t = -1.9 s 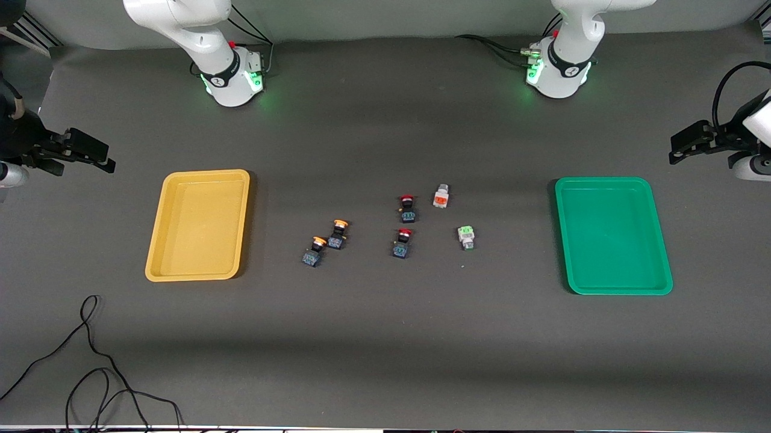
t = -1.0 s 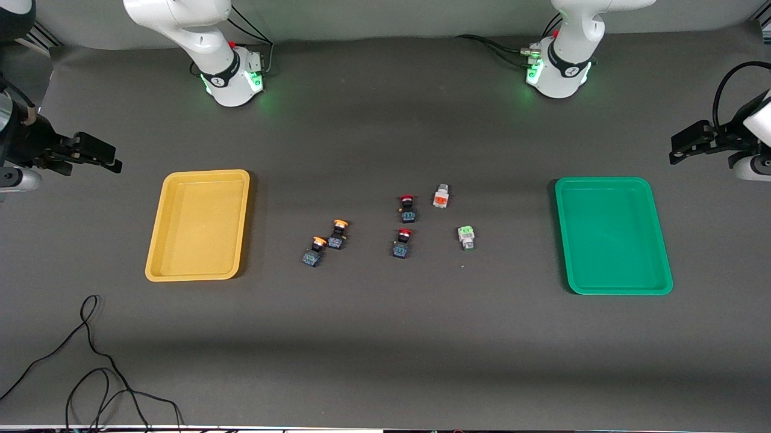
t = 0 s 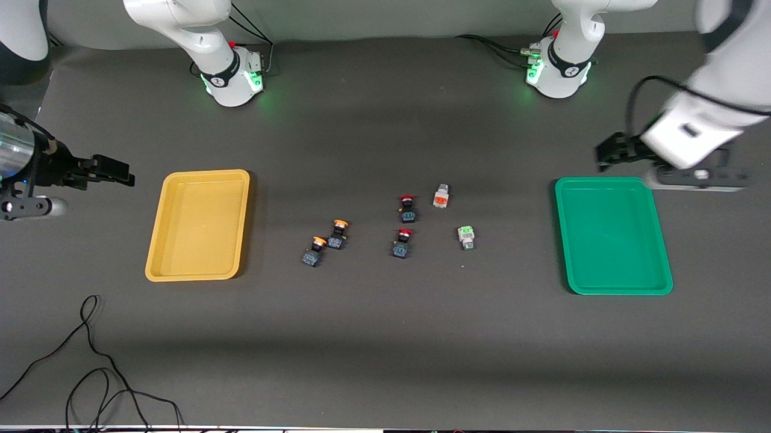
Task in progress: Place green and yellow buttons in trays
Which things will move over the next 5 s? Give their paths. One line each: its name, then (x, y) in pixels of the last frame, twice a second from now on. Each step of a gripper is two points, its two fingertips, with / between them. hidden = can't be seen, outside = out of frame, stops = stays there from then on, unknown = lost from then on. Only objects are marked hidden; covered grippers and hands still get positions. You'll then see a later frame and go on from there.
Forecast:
yellow-capped black button: (314, 251) (314, 251) (314, 251) (314, 251) (314, 251) (314, 251) (302, 254) (245, 238) (221, 231) stops
white and orange button: (441, 196) (441, 196) (441, 196) (441, 196) hidden hidden hidden hidden hidden hidden (612, 234)
robot's left gripper: (603, 167)/(653, 169) (506, 165)/(551, 164) (453, 149)/(495, 147) (441, 170)/(479, 169) (428, 193)/(461, 194) (426, 199)/(457, 200) (427, 194)/(453, 195) (435, 200)/(449, 200) (488, 207)/(504, 205) (590, 220)/(606, 219) (596, 236)/(611, 236)
robot's right gripper: (89, 185)/(132, 182) (174, 197)/(216, 200) (235, 231)/(271, 236) (273, 241)/(306, 246) (289, 253)/(319, 260) (299, 256)/(315, 261) (295, 262)/(308, 267) (229, 243)/(244, 246) (198, 243)/(212, 243) (206, 238)/(220, 237) (201, 237)/(225, 237)

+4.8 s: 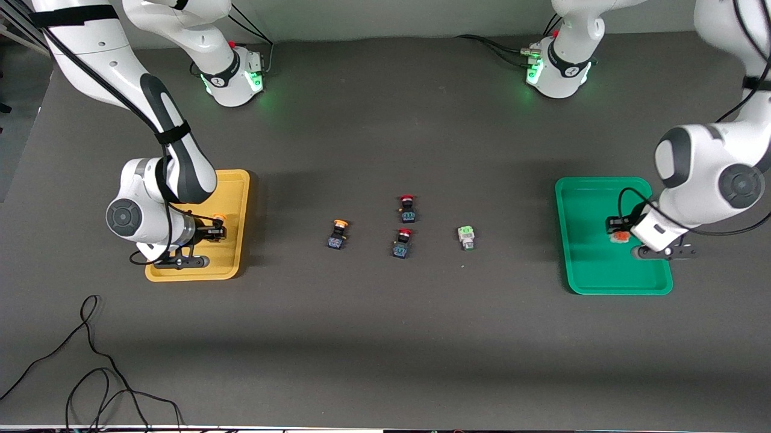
yellow-capped black button: (337, 235) (337, 235) (337, 235) (337, 235) (337, 235) (336, 234) (332, 233) (295, 226) (209, 221) (176, 228) (184, 234)
white and orange button: (619, 231) (603, 237) (592, 242) (592, 242) hidden (592, 242) stops
white and green button: (466, 237) (466, 237) (466, 237) (466, 237) (466, 237) hidden hidden hidden hidden hidden (634, 242)
robot's left gripper: (610, 230)/(626, 229) (588, 239)/(602, 239) (598, 240)/(633, 240) (624, 225)/(666, 224) (497, 220)/(537, 215) (443, 229)/(476, 225) (452, 236)/(483, 232) (459, 238)/(472, 236) (484, 238)/(499, 234) (586, 237)/(602, 234) (634, 241)/(649, 242)
robot's right gripper: (207, 237)/(222, 236) (189, 234)/(220, 233) (178, 224)/(213, 228) (281, 228)/(316, 236) (314, 243)/(345, 250) (331, 240)/(360, 246) (329, 241)/(347, 245) (294, 237)/(309, 238) (191, 229)/(207, 228) (170, 239)/(184, 236) (177, 242)/(190, 240)

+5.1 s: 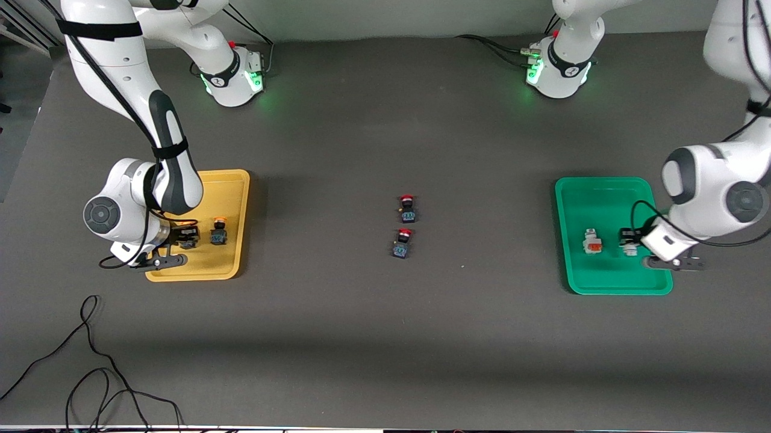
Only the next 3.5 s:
robot's left gripper: (624, 242)/(638, 243) (621, 238)/(646, 240) (671, 215)/(713, 217) (677, 170)/(725, 174) (652, 156)/(703, 160) (646, 158)/(697, 160) stops
robot's right gripper: (177, 242)/(194, 239) (168, 236)/(199, 230) (114, 209)/(154, 203) (46, 176)/(90, 175) (59, 175)/(104, 176) (56, 178)/(99, 178) (42, 168)/(85, 167) (41, 161)/(83, 159)

